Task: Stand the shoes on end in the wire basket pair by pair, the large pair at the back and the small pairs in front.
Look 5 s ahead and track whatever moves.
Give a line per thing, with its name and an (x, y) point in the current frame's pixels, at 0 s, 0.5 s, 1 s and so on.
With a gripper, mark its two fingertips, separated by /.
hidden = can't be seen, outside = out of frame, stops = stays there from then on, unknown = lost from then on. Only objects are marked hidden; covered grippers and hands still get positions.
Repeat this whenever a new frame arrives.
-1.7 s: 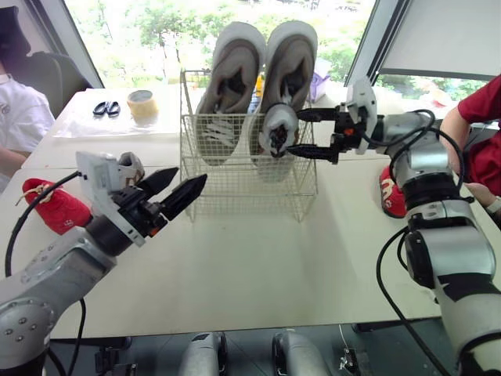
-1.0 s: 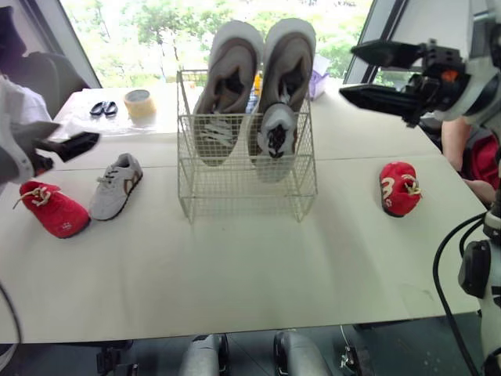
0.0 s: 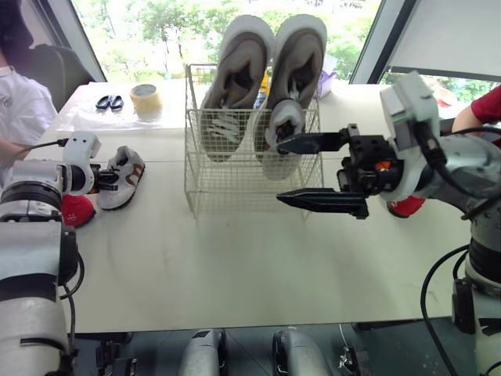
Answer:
small white sneaker: (121, 179) (152, 128) (184, 77) (204, 82) (222, 102) (214, 106) (214, 126) (216, 140) (218, 149) stops
left gripper: (116, 171)/(118, 186) (142, 124)/(148, 134) (169, 78)/(177, 82) (188, 86)/(197, 88) (205, 107)/(214, 109) (200, 111)/(207, 112) (196, 135)/(214, 136) (166, 119)/(197, 127) (176, 139)/(209, 148) (226, 198)/(256, 210) (240, 217)/(272, 234)
right gripper: (276, 146)/(276, 197) (292, 150)/(290, 192) (308, 154)/(303, 187) (312, 154)/(305, 184) (313, 152)/(305, 181) (312, 151)/(304, 179) (312, 151)/(302, 179) (330, 145)/(318, 166) (385, 136)/(381, 151) (426, 172)/(414, 173) (411, 196)/(390, 195)

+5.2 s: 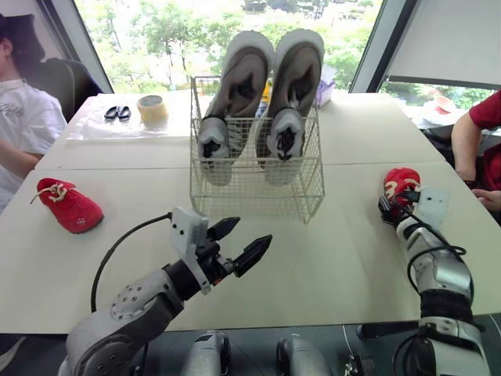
small white sneaker: (214, 151) (207, 152) stops
small red shoe: (402, 193) hidden hidden (262, 52) (258, 64) (179, 6) (239, 33) (247, 39) (288, 106) (290, 162) (283, 176)
small red shoe: (70, 206) (61, 210) stops
left gripper: (240, 217)/(272, 235) (192, 147)/(213, 151) (169, 92)/(184, 88) (183, 60)/(198, 56) (196, 62)/(212, 57) (145, 2)/(141, 0) (193, 55)/(200, 45) (202, 65)/(209, 56) (197, 148)/(219, 149) (199, 192)/(220, 198) (193, 193)/(212, 198)
right gripper: (402, 194)/(383, 197) (442, 73)/(425, 74) (425, 7)/(410, 25) (322, 24)/(311, 86) (301, 34)/(285, 106) (324, 45)/(325, 34) (268, 28)/(265, 10) (275, 17)/(272, 4) (308, 96)/(304, 101) (309, 145)/(306, 160) (305, 154)/(290, 185)

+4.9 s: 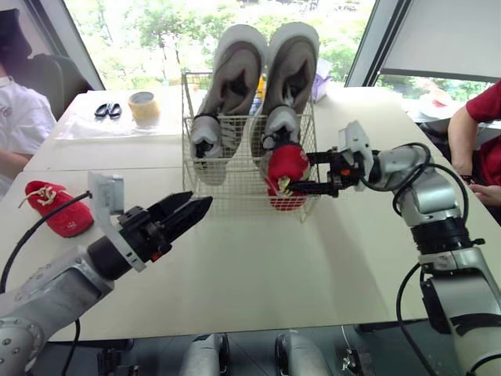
small white sneaker: (207, 150) (207, 150) (207, 150) (207, 149) (206, 148) (208, 147) (217, 146) stops
small red shoe: (287, 176) (265, 175) (265, 175) (265, 175) (265, 175) (266, 175) (273, 175) stops
small red shoe: (59, 209) (59, 209) (59, 209) (56, 209) (53, 209) (50, 204) (102, 139) (177, 129) (201, 141) (213, 159) (220, 170)
left gripper: (193, 192)/(212, 197) (193, 197)/(211, 203) (164, 183)/(189, 190) (113, 186)/(129, 195) (62, 190)/(69, 200) (41, 190)/(46, 196) (81, 123)/(86, 131) (154, 114)/(162, 120) (177, 127)/(189, 137) (187, 146)/(204, 161) (182, 157)/(202, 173)
right gripper: (303, 157)/(287, 186) (312, 140)/(306, 178) (303, 148)/(300, 189) (300, 153)/(303, 199) (296, 158)/(307, 208) (300, 162)/(311, 212) (315, 155)/(318, 192) (319, 156)/(320, 189) (321, 162)/(320, 193) (322, 168)/(320, 198) (326, 175)/(322, 204)

